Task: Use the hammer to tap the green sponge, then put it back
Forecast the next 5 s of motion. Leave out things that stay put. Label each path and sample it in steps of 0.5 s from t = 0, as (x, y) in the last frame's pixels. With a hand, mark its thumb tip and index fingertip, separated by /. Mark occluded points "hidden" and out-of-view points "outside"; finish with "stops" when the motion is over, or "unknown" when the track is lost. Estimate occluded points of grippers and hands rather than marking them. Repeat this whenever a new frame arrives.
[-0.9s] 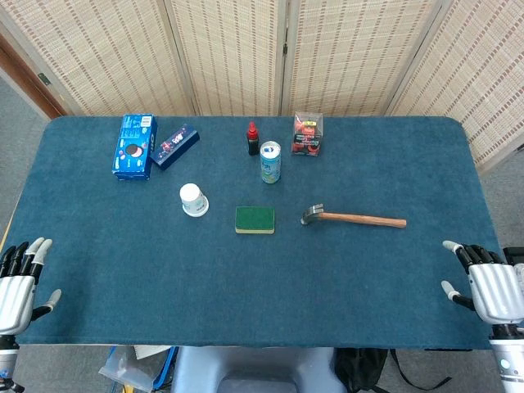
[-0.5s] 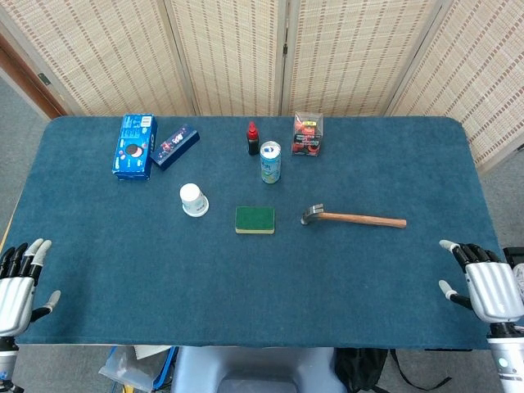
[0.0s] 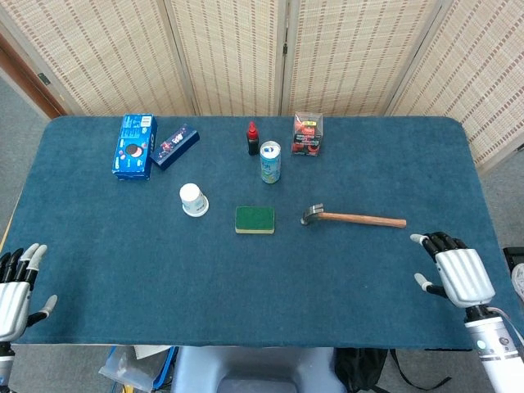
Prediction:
wooden-handled claw hammer: (351, 217) (351, 217) (351, 217) (351, 217) (351, 217) (351, 217) (351, 216) (351, 216) (350, 212) (344, 206) (323, 203)
left robot hand: (55, 296)/(45, 246) (54, 299)/(44, 248) (56, 301)/(47, 250) (55, 303)/(46, 252) (55, 303)/(46, 252) (54, 303)/(44, 253) (53, 304)/(43, 254) (52, 305)/(43, 254) (53, 305)/(43, 255) (54, 306)/(43, 256) (47, 310)/(35, 260)
right robot hand: (416, 275)/(411, 237) (379, 244)/(368, 216) (359, 227)/(349, 203) (342, 223)/(333, 202) (335, 224)/(325, 205) (334, 222)/(326, 208) (334, 220)/(328, 209) (334, 217)/(330, 209) (334, 213)/(330, 204) (329, 210)/(324, 199) (303, 210)/(296, 200)

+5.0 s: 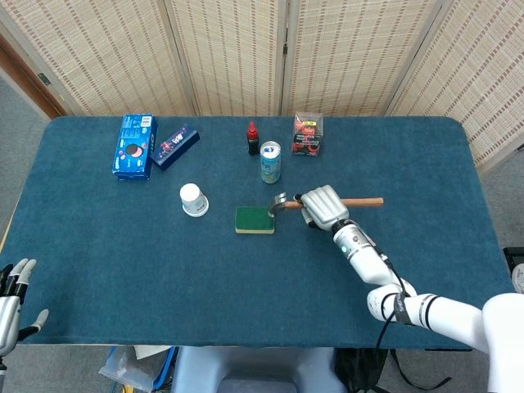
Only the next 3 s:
wooden-handled claw hammer: (323, 203) (309, 205) (312, 200) (311, 202) (327, 195) (357, 204) (355, 219)
right robot hand: (303, 210)/(296, 200) (289, 212)/(282, 202) (292, 205)/(286, 196) (292, 207)/(285, 198) (308, 199)/(301, 189) (337, 205)/(333, 195) (339, 223)/(331, 180)

